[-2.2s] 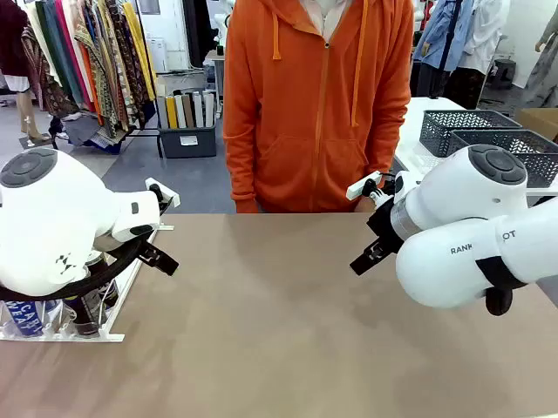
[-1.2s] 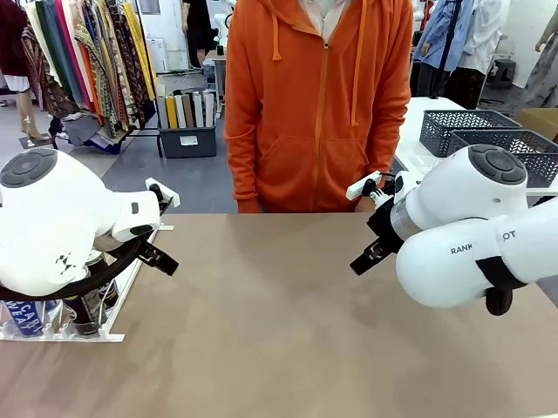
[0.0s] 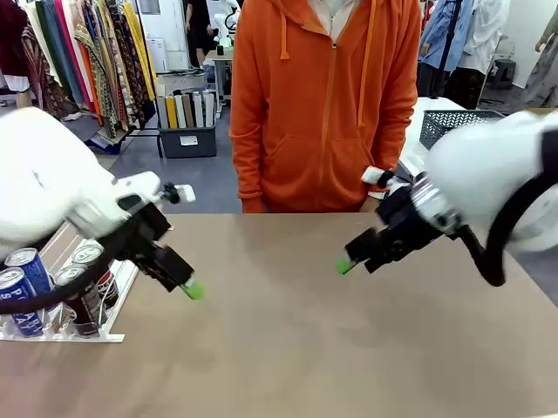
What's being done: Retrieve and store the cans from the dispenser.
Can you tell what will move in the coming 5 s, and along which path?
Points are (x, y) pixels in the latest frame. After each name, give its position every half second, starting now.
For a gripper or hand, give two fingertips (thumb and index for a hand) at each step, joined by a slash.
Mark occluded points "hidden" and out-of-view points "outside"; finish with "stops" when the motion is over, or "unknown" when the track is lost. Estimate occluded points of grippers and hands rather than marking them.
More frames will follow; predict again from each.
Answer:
dark gray plastic basket: (503, 159) (503, 159) (503, 159) (503, 164) (504, 172) (469, 231) (451, 268) stops
hand on the left: (263, 232)/(256, 243) (295, 231)/(289, 243) (410, 188)/(409, 200) (471, 161)/(478, 173) (468, 163)/(481, 177) (415, 190)/(418, 211) (385, 210)/(382, 234) (344, 199)/(342, 213) (269, 212)/(264, 222) (238, 228)/(231, 240) (241, 229)/(234, 241)
hand on the right: (360, 215)/(366, 226) (377, 211)/(382, 217) (422, 160)/(422, 167) (448, 132)/(447, 140) (452, 139)/(454, 143) (451, 185)/(457, 183) (453, 214)/(460, 209) (415, 206)/(426, 204) (366, 206)/(377, 211) (352, 211)/(359, 220) (352, 211)/(359, 220)
robot's left gripper: (197, 294)/(176, 287) (44, 179)/(48, 218) outside outside outside (53, 239)/(17, 252) (67, 264)/(20, 264) (71, 269)/(26, 268) (92, 281)/(44, 281) (97, 293)/(51, 294) (98, 288)/(52, 291)
robot's right gripper: (375, 280)/(347, 277) (471, 231)/(482, 187) outside outside outside stops

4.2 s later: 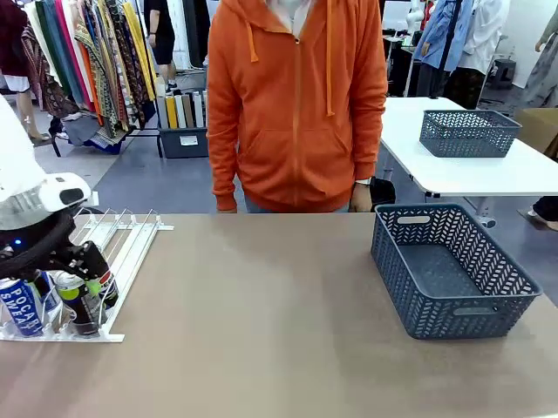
black Pepsi can: (80, 300) (79, 300) (78, 300) (78, 300) (74, 292) (46, 221) (34, 186) (44, 190) (269, 237) (291, 279) (288, 280)
black Pepsi can: (96, 276) (96, 276) (96, 276) (96, 276) (96, 277) (88, 292) (82, 301) stops
hand on the left: (237, 227)/(230, 239) (239, 228)/(232, 241) (242, 229)/(235, 242) (250, 230)/(243, 242) (265, 231)/(258, 242) (282, 231)/(275, 242) (279, 231)/(272, 243) (265, 232)/(258, 243) stops
hand on the right: (352, 211)/(359, 219) (352, 211)/(359, 220) (352, 211)/(359, 220) (357, 212)/(363, 221) (366, 212)/(373, 222) (383, 215)/(390, 225) (382, 217)/(389, 227) (368, 216)/(374, 226) stops
robot's left gripper: (95, 293)/(48, 293) (98, 290)/(51, 292) (95, 284)/(51, 286) (92, 285)/(60, 286) (89, 278)/(57, 280) (45, 187)/(4, 189) (42, 164)/outside (66, 168)/(25, 170) (280, 219)/(248, 219) (307, 269)/(278, 264) (304, 266)/(276, 261)

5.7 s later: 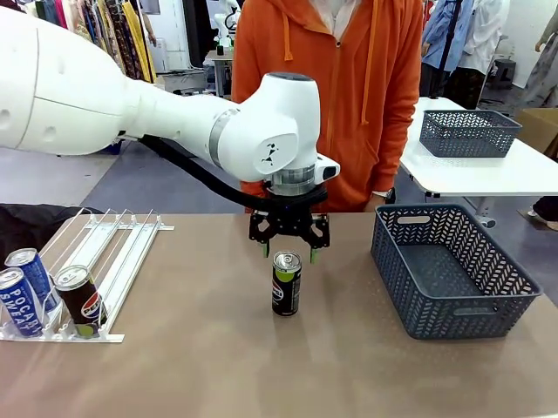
black Pepsi can: (286, 283) (286, 283) (297, 269) (315, 245) (420, 234) (442, 236) stops
hand on the left: (263, 232)/(256, 243) (282, 215)/(276, 226) (305, 211)/(299, 226) (323, 219)/(312, 240) (430, 213)/(436, 229) (388, 198)/(389, 210) (311, 192)/(304, 200) (242, 228)/(235, 240) (237, 230)/(230, 242) (234, 231)/(227, 243) (246, 231)/(239, 243)
hand on the right: (365, 213)/(371, 224) (365, 213)/(371, 223) (367, 212)/(373, 222) (369, 211)/(375, 221) (370, 214)/(376, 223) (368, 214)/(374, 224) (363, 213)/(370, 224) (344, 213)/(351, 223) (345, 213)/(352, 223) (348, 214)/(355, 224) (356, 215)/(363, 225)
robot's left gripper: (312, 261)/(270, 255) (271, 177)/(222, 181) (46, 94)/(24, 144) outside outside outside outside (21, 186)/outside (79, 248)/(29, 254) (96, 285)/(47, 292) (106, 289)/(57, 296)

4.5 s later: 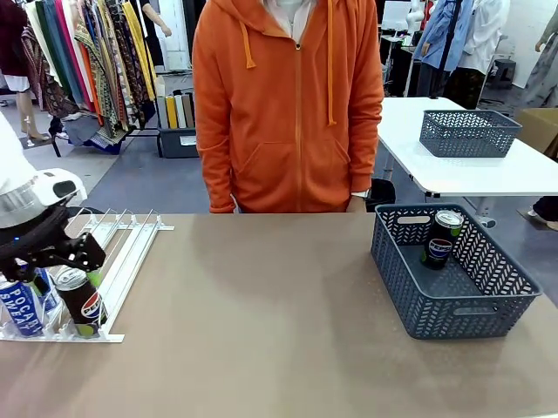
black Pepsi can: (82, 301) (82, 302) (81, 302) (81, 302) (75, 294) (52, 262) (27, 224) (57, 223) (192, 219) (279, 252) (274, 265)
hand on the left: (234, 231)/(227, 243) (246, 231)/(239, 243) (258, 231)/(251, 243) (267, 232)/(260, 243) stops
hand on the right: (348, 214)/(355, 224) (356, 215)/(363, 225) (364, 216)/(370, 226) stops
robot's left gripper: (96, 285)/(47, 292) (106, 289)/(57, 296) (104, 290)/(57, 297) (93, 294)/(61, 297) (92, 292)/(59, 295) (55, 239)/(13, 244) (35, 211)/outside (54, 212)/(9, 218) (220, 208)/(188, 209) (295, 252)/(267, 249) (287, 261)/(261, 257)

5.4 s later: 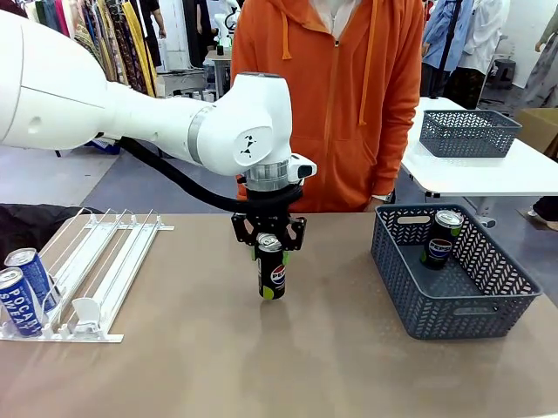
black Pepsi can: (271, 267) (271, 271) (271, 274) (274, 272) (310, 253) (407, 214) (407, 227) (407, 237) stops
hand on the left: (265, 232)/(258, 243) (266, 229)/(259, 241) (268, 226)/(259, 239) (282, 222)/(263, 236) (321, 224)/(311, 244) (405, 188)/(405, 204) (344, 189)/(340, 200) (283, 199)/(276, 207) (238, 230)/(231, 242) (252, 227)/(245, 240) (311, 210)/(306, 229)
hand on the right: (366, 216)/(372, 226) (365, 216)/(371, 226) (364, 215)/(370, 226) (363, 212)/(369, 222) (362, 210)/(368, 219) (363, 210)/(370, 220) (358, 210)/(364, 220) (351, 211)/(359, 221) (345, 212)/(353, 221) (357, 210)/(365, 220) (409, 202)/(423, 216)
robot's left gripper: (285, 264)/(258, 260) (290, 257)/(251, 251) (268, 198)/(223, 201) (100, 148)/(68, 182) outside outside outside outside outside outside outside

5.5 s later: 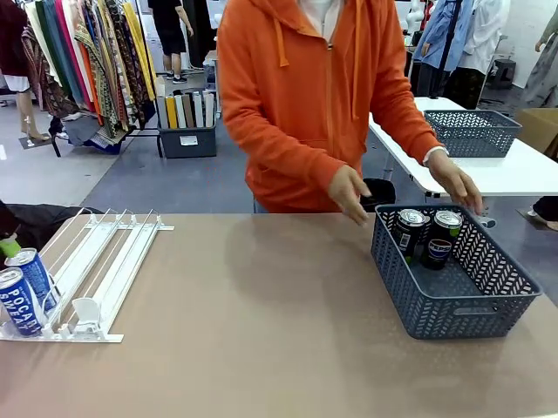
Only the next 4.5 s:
dark gray plastic basket: (454, 270) (455, 266) (492, 209) (497, 176) (504, 161) stops
black Pepsi can: (442, 239) (440, 236) (469, 185) (467, 163) (475, 153) (481, 152) stops
black Pepsi can: (407, 237) (406, 234) (447, 189) (465, 170) (482, 160) (489, 159) stops
blue Pocari Sweat can: (21, 302) (21, 302) (21, 302) (21, 302) (19, 302) (18, 302) (17, 300) (3, 280) hidden hidden
blue Pocari Sweat can: (33, 280) (33, 280) (33, 280) (33, 280) (33, 280) (33, 280) (33, 280) (31, 286) (19, 302) (19, 302)
hand on the left: (370, 193)/(367, 219) (384, 210)/(387, 239) (438, 180)/(451, 193) (471, 164)/(483, 173) (496, 158)/(507, 164) (431, 183)/(432, 191) (301, 216)/(295, 229) (237, 227)/(230, 240) (252, 233)/(245, 244) (251, 233)/(244, 244)
hand on the right: (461, 194)/(480, 212) (451, 207)/(468, 212) (458, 159)/(471, 160) (447, 144)/(453, 142) (451, 135)/(455, 133) (427, 157)/(429, 161) (376, 195)/(382, 203) (345, 212)/(354, 219) (354, 211)/(362, 218) (357, 210)/(364, 214)
robot's left gripper: (14, 256)/outside (27, 280)/outside (45, 296)/outside (42, 293)/outside (36, 296)/outside (30, 298)/(0, 300) (30, 298)/outside outside outside outside

